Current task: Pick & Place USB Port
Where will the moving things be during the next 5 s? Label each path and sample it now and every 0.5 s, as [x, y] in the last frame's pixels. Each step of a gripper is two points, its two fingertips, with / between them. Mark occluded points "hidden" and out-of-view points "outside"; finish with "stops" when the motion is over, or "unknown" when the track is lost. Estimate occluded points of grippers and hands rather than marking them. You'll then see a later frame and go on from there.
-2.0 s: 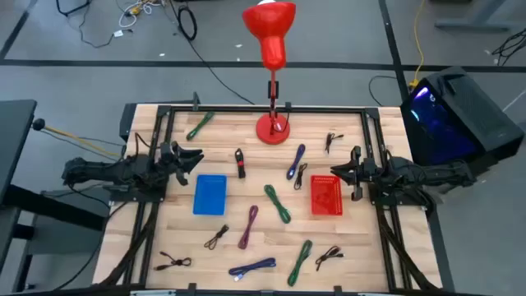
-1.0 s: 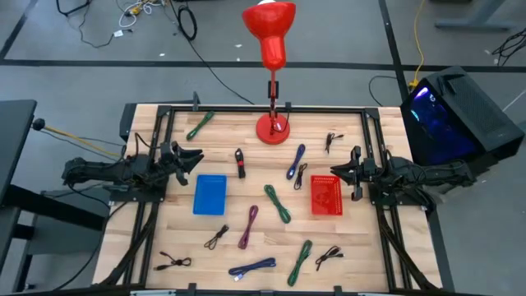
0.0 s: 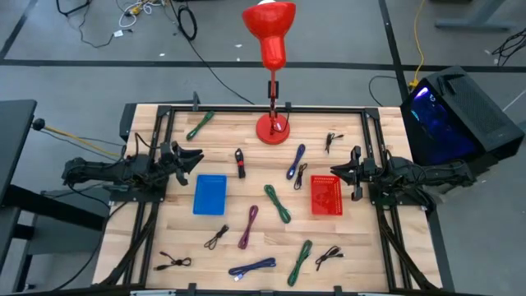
robot's right gripper: [330, 171]/[330, 169] [330, 171]/[330, 168] [333, 165]/[333, 162] [355, 131]/[356, 129] [350, 122]/[356, 113] [332, 121]/[337, 114] [327, 135]/[333, 129] [326, 146]/[334, 140] [325, 152]/[332, 147] [323, 156]/[330, 150] [322, 156]/[328, 150]

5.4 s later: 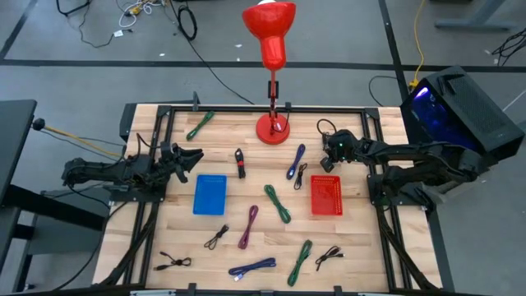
thin black USB cable: [328, 142] [318, 133] [312, 147] [321, 180] [327, 196] [326, 200] stops
robot's left gripper: [203, 151]/[204, 155] [203, 151]/[204, 155] [204, 152]/[205, 156] [207, 154]/[208, 158] [207, 154]/[208, 158] [207, 156]/[209, 160] [207, 156]/[209, 159] [204, 150]/[207, 153] [215, 147]/[218, 150] [233, 157]/[240, 161] [234, 164]/[241, 168]
robot's right gripper: [326, 152]/[326, 152] [318, 140]/[318, 140] [317, 154]/[317, 154] [329, 192]/[329, 192] [335, 202]/[335, 202] [334, 204]/[335, 203] [331, 196]/[334, 190] [319, 174]/[324, 165] [308, 167]/[312, 158] stops

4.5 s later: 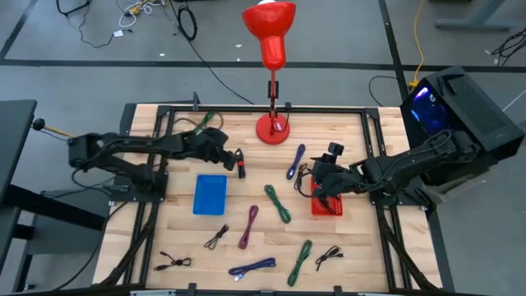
black cable with red strap: [240, 163] [240, 163] [240, 163] [246, 160] [256, 155] [266, 150] [269, 149] [269, 150] [270, 151] [279, 155] [291, 159]
robot's left gripper: [233, 157]/[240, 161] [234, 164]/[241, 168] [235, 163]/[243, 165] [236, 162]/[245, 163] [237, 167]/[241, 168] [263, 154]/[264, 155] [268, 147]/[269, 149] [267, 149]/[268, 152] [266, 149]/[267, 152] [262, 148]/[264, 155] [251, 144]/[254, 151]
robot's right gripper: [308, 168]/[311, 159] [308, 168]/[311, 159] [308, 168]/[310, 159] [308, 169]/[310, 159] [308, 170]/[310, 160] [308, 165]/[311, 155] [283, 160]/[285, 150] [275, 155]/[276, 144] [264, 153]/[264, 150] [268, 150]/[268, 149] [288, 153]/[288, 153]

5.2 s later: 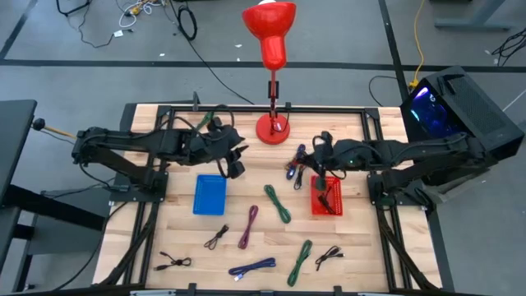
black cable with red strap: [295, 161] [325, 189] [330, 200] stops
robot's right gripper: [300, 163]/[300, 162] [328, 192]/[328, 192] [332, 201]/[332, 200] [331, 202]/[332, 200] [328, 196]/[334, 188] [322, 171]/[328, 163] [306, 143]/[311, 136] [299, 149]/[305, 143] [300, 152]/[306, 146] [302, 151]/[308, 146] [298, 154]/[304, 149]

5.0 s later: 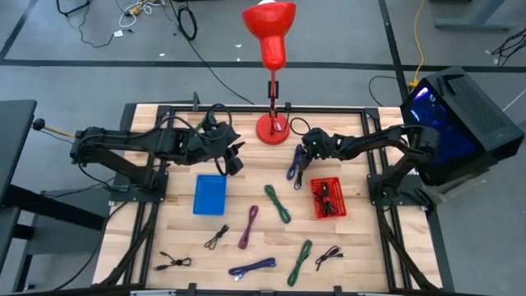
dark blue USB cable: [294, 162] [300, 158] [307, 150] [307, 145] [307, 149] [302, 149] [297, 148] [288, 147] [276, 152] [230, 180] [205, 198]
thin black USB cable: [300, 176] [314, 176] [334, 178] stops
robot's left gripper: [241, 136]/[245, 142] [239, 137]/[243, 143] [239, 137]/[243, 143] [269, 148]/[272, 155] [292, 144]/[293, 152] [298, 148]/[298, 157] [297, 145]/[298, 153] [297, 146]/[298, 150] [291, 148]/[292, 149] [250, 160]/[250, 161] [206, 180]/[207, 180]
robot's right gripper: [298, 154]/[304, 149] [298, 152]/[298, 152] [302, 139]/[302, 139] [301, 135]/[301, 135] [303, 141]/[303, 141] [295, 142]/[295, 142] [294, 144]/[294, 144] [289, 146]/[289, 146] [290, 140]/[290, 138] [309, 132]/[310, 129] [314, 131]/[315, 128]

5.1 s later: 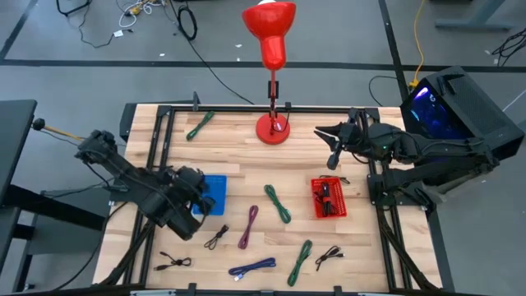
dark blue USB cable: [201, 201] [210, 202] [212, 195] [207, 191] [212, 191] [217, 191] [217, 192] [215, 190] [219, 188] stops
robot's left gripper: [203, 181]/[204, 182] [204, 193]/[205, 193] [210, 189]/[211, 190] [209, 184]/[210, 184] [213, 188]/[214, 189] [218, 187]/[219, 187] [216, 188]/[217, 189] [212, 185]/[215, 186] [209, 179]/[216, 183] [190, 145]/[198, 149] [187, 125]/[194, 128]

